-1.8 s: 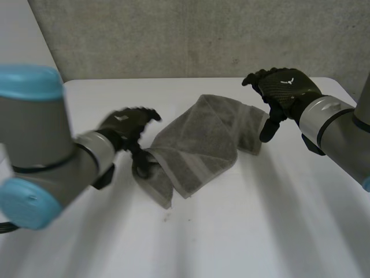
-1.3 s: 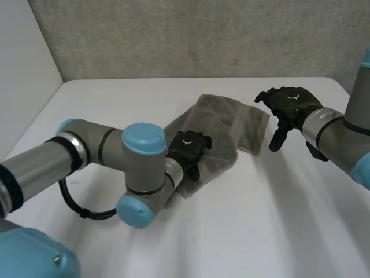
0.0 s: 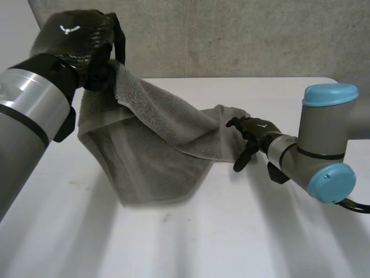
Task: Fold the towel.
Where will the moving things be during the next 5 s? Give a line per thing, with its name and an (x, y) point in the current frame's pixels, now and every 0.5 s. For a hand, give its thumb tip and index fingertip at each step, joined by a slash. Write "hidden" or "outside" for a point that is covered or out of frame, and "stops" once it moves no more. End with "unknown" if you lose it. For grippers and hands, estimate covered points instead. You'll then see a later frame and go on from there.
grey towel: (160, 141) (156, 151) (155, 151) (153, 151) (167, 145) (187, 141) (191, 138) (187, 133) (190, 142) (190, 140) (194, 133)
left hand: (110, 72)/(120, 64) (99, 108)/(109, 100) (98, 109)/(108, 100) (97, 110)/(107, 101) (86, 108)/(95, 99) (92, 103)/(101, 93) (106, 119)/(115, 108) (114, 148)/(124, 137) (111, 188)/(136, 142) (129, 189)/(151, 152) (128, 160)/(139, 138)
right hand: (237, 169)/(227, 125) (251, 175)/(236, 148) (248, 159)/(236, 140) (245, 142)/(236, 131) (280, 88)/(268, 78) (298, 62)/(286, 53) (287, 95)/(277, 88) (277, 147)/(268, 139) (299, 155)/(288, 146) (308, 142)/(298, 131) (316, 132)/(308, 122)

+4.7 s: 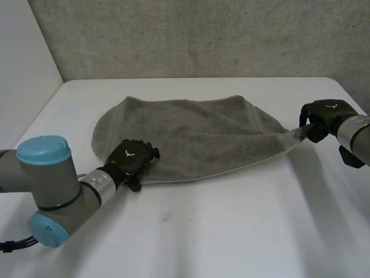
grey towel: (191, 139) (197, 129) (198, 98) (198, 68) (199, 38) (195, 120) (200, 134) (207, 154) (212, 169) (212, 161) (214, 155)
left hand: (136, 189)/(157, 156) (123, 141)/(127, 126) outside outside outside (112, 143)/(120, 132) (105, 164)/(113, 152) (90, 193)/(99, 180) (83, 190)/(94, 177) (105, 147)/(118, 124) (116, 154)/(133, 113)
right hand: (311, 136)/(302, 126) (320, 130)/(311, 119) outside outside outside (294, 135)/(285, 126) (317, 149)/(308, 138) (342, 171)/(331, 160) (347, 174)/(335, 164) (324, 142)/(315, 120) (318, 155)/(307, 118)

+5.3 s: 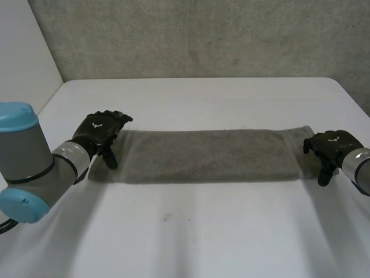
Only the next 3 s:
grey towel: (214, 156) (214, 155) (251, 164) (214, 168) (201, 170) (188, 172) (185, 173)
left hand: (113, 167)/(131, 119) (114, 170)/(132, 122) (113, 170)/(131, 122) (114, 170)/(129, 119) (114, 166)/(129, 115) (114, 163)/(129, 110) (144, 178)/(151, 130)
right hand: (323, 184)/(306, 151) (332, 169)/(323, 155) (351, 119)/(343, 105) (173, 194)/(158, 180) (170, 198)/(153, 180) (167, 202)/(148, 180) (197, 192)/(180, 155)

